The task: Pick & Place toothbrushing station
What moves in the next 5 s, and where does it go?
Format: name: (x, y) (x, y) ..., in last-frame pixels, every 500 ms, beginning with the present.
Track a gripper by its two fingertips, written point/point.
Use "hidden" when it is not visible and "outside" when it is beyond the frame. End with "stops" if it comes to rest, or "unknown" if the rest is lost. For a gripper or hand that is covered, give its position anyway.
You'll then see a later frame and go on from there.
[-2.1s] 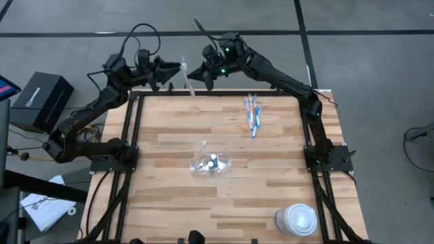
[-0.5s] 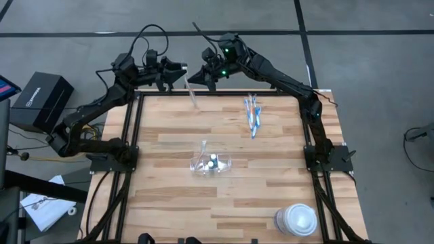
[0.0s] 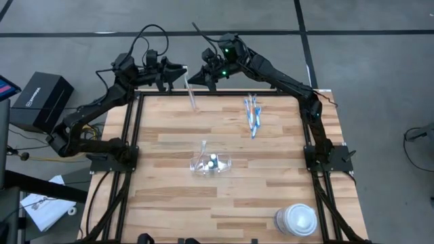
pink and white toothbrush: (191, 87) (191, 87) (191, 86) (186, 85) (190, 102) (194, 116) (198, 127) (202, 139) (200, 144) (196, 152) (194, 157)
robot's left gripper: (187, 66)/(186, 69) (187, 68)/(187, 69) (186, 67)/(186, 68) (180, 67)/(180, 68) (187, 88)/(186, 89) (205, 116)/(205, 117) (203, 119)/(204, 121) (202, 130)/(203, 132) (201, 136)/(201, 138) (195, 149)/(195, 150) (192, 154)/(192, 155)
robot's right gripper: (188, 82)/(188, 82) (188, 81)/(188, 81) (187, 79)/(187, 78) (195, 67)/(196, 62) (218, 39)/(219, 35) (228, 43)/(228, 39) (227, 49)/(226, 45) (225, 53)/(224, 49) (220, 59)/(219, 54) (213, 60)/(212, 55) (208, 69)/(206, 63)

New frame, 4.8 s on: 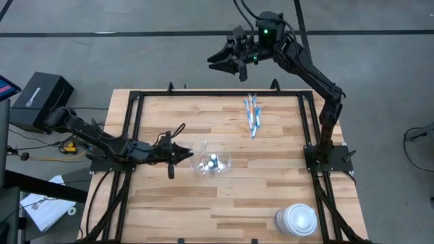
robot's left gripper: (193, 152)/(193, 153) (191, 156)/(191, 157) (192, 157)/(192, 159) (192, 158)/(192, 162) (192, 151)/(193, 161) (193, 128)/(196, 137) (199, 90)/(202, 96) (197, 77)/(200, 81) (203, 86)/(204, 91) stops
robot's right gripper: (209, 66)/(208, 61) (207, 70)/(206, 64) (207, 70)/(206, 64) (207, 71)/(206, 64) (208, 71)/(206, 64) (207, 61)/(206, 54) (244, 47)/(249, 43) (244, 77)/(249, 75) (244, 91)/(250, 91) (245, 103)/(251, 102) (249, 104)/(253, 104)

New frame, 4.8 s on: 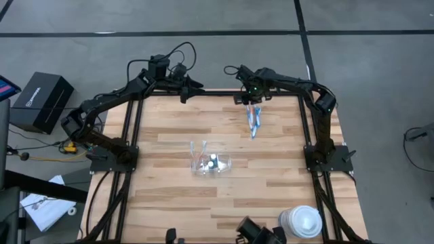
orange and white toothbrush: (252, 110) (252, 110) (252, 110) (253, 110) (254, 110) (254, 109) (249, 102) (241, 91) (233, 79) (210, 62) (199, 62)
blue and white toothbrush: (256, 123) (256, 123) (256, 123) (256, 123) (256, 123) (256, 123) (259, 123) (264, 122) (268, 121) stops
robot's left gripper: (203, 86)/(204, 91) (203, 87)/(204, 91) (203, 87)/(204, 92) (202, 87)/(203, 91) (201, 85)/(202, 89) (201, 85)/(202, 89) (201, 85)/(202, 89) (201, 84)/(202, 89) (196, 73)/(198, 76) (184, 55)/(183, 56) (185, 49)/(184, 53)
robot's right gripper: (246, 104)/(250, 104) (250, 108)/(254, 108) (248, 111)/(252, 111) (248, 111)/(252, 111) (250, 110)/(250, 110) (248, 110)/(252, 110) (251, 114)/(254, 114) (250, 113)/(251, 113) (234, 85)/(234, 85) (205, 58)/(205, 58) (197, 61)/(197, 61)

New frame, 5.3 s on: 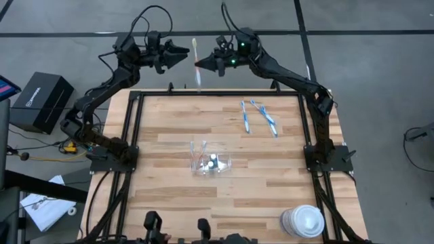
orange and white toothbrush: (197, 64) (194, 69) (194, 68) (194, 68) (194, 68) (193, 68) (191, 67) (184, 66) (184, 75) (196, 97) (200, 123)
robot's left gripper: (189, 50)/(187, 55) (192, 52)/(190, 56) (193, 51)/(191, 56) (194, 52)/(191, 56) (194, 53)/(193, 55) (193, 54)/(193, 54) (193, 54)/(193, 54) (181, 52)/(181, 52) (185, 66)/(184, 66) (206, 92)/(206, 92) (211, 113)/(211, 113)
robot's right gripper: (195, 64)/(195, 64) (192, 69)/(192, 69) (192, 68)/(192, 68) (192, 68)/(192, 68) (191, 68)/(191, 68) (191, 68)/(191, 68) (192, 68)/(191, 65) (202, 51)/(201, 47) (229, 18)/(229, 15) (244, 26)/(246, 21) (248, 31)/(248, 27)

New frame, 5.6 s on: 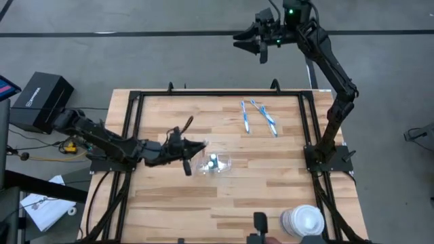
robot's left gripper: (206, 144)/(206, 144) (198, 148)/(198, 148) (195, 150)/(196, 150) (201, 157)/(201, 157) (200, 155)/(201, 159) (200, 149)/(202, 158) (200, 133)/(201, 140) (211, 122)/(211, 127) (208, 107)/(209, 110) (199, 93)/(200, 95) (196, 94)/(195, 97)
robot's right gripper: (234, 43)/(233, 38) (228, 49)/(228, 43) (226, 54)/(225, 48) (225, 56)/(224, 49) (225, 56)/(224, 49) (226, 55)/(224, 47) (225, 51)/(224, 43) (226, 44)/(225, 37) (235, 29)/(236, 25) (246, 50)/(250, 49) (230, 81)/(234, 80)

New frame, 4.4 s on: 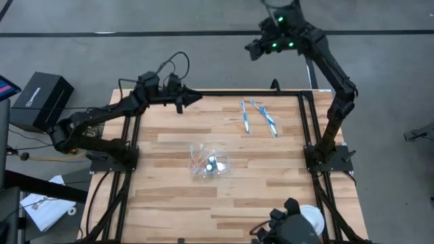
blue and white toothbrush: (245, 117) (245, 117) (245, 117) (245, 117) (245, 117) (245, 117) (245, 117) (245, 117) (244, 117) (242, 114) (232, 97)
robot's right gripper: (246, 46)/(251, 44) (235, 80)/(240, 79) (239, 84)/(244, 84) (244, 104)/(250, 104) (241, 105)/(247, 105) (232, 98)/(236, 99) (239, 103)/(245, 104) (242, 102)/(247, 103) (239, 107)/(244, 108) (238, 104)/(239, 104) (228, 89)/(228, 89)

